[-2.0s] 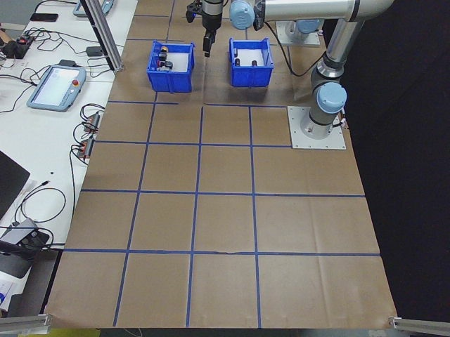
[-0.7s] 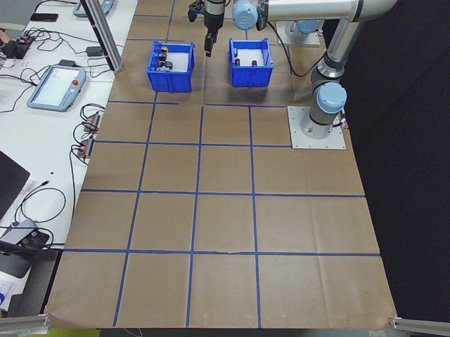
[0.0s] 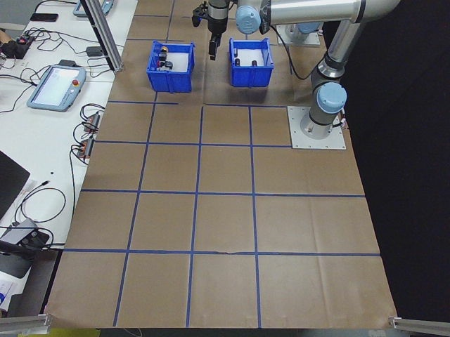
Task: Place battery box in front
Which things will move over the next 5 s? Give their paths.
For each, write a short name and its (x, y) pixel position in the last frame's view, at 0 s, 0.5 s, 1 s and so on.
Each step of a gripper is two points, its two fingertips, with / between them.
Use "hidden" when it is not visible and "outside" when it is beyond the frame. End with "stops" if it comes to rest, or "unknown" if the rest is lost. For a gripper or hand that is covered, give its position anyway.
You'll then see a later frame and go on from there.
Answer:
blue bin with several push buttons: (171, 67) (171, 67) (171, 67) (171, 67) (171, 67) (171, 67) (171, 67) (169, 62) (165, 49) (162, 36) (172, 21)
blue bin with few dark parts: (250, 63) (250, 63) (250, 63) (250, 63) (250, 63) (250, 63) (250, 63) (249, 63) (244, 63) (239, 63) (216, 66)
left gripper: outside outside (182, 11)/(196, 18) (181, 29)/(199, 33) (181, 44)/(200, 46) (182, 52)/(199, 53) (184, 55)/(196, 57) (185, 53)/(193, 54) (182, 40)/(189, 41) (181, 26)/(185, 27) (189, 11)/(194, 12)
right gripper: (212, 60)/(214, 53) (238, 59)/(237, 52) (263, 57)/(255, 50) (282, 51)/(263, 49) (281, 51)/(263, 51) (279, 54)/(264, 54) (275, 58)/(265, 58) (271, 61)/(264, 60) (268, 60)/(263, 59) (264, 60)/(259, 59) (241, 65)/(237, 63)

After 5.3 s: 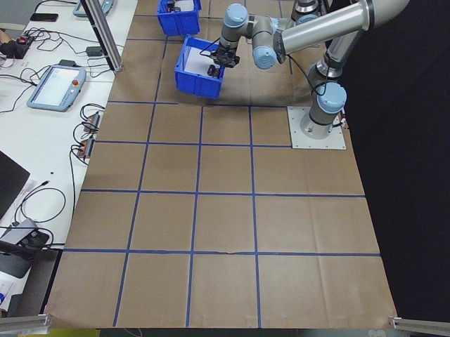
blue bin with several push buttons: (179, 12) (192, 9) (205, 7) (215, 5) (220, 7) (225, 8) (229, 14) (232, 24) (234, 33) (236, 42) (237, 50)
blue bin with few dark parts: (200, 67) (188, 64) (175, 61) (168, 59) (168, 61) (169, 62) (170, 63) stops
left gripper: (195, 1)/(199, 2) outside outside outside outside (243, 1)/(247, 2) (245, 6)/(249, 6) (248, 14)/(252, 14) (250, 22)/(254, 23) (252, 31)/(256, 32) (253, 39)/(258, 39)
right gripper: (226, 68)/(221, 67) (211, 65)/(207, 64) (197, 62)/(193, 61) (189, 60)/(185, 59) (189, 59)/(185, 59) (190, 59)/(186, 58) (192, 59)/(185, 58) (194, 60)/(182, 58) (196, 58)/(185, 55) (200, 55)/(194, 51) (203, 53)/(202, 47)

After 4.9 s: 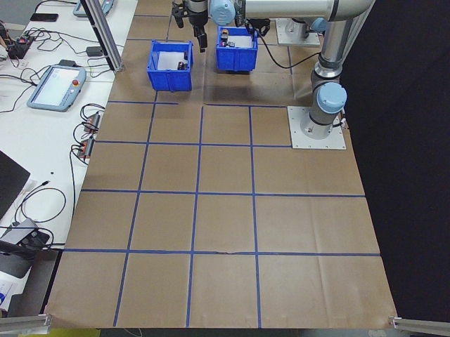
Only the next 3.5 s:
right gripper: (202, 53)/(202, 47) (206, 53)/(205, 47) (209, 54)/(208, 48) (216, 56)/(216, 49) (218, 56)/(218, 49) stops

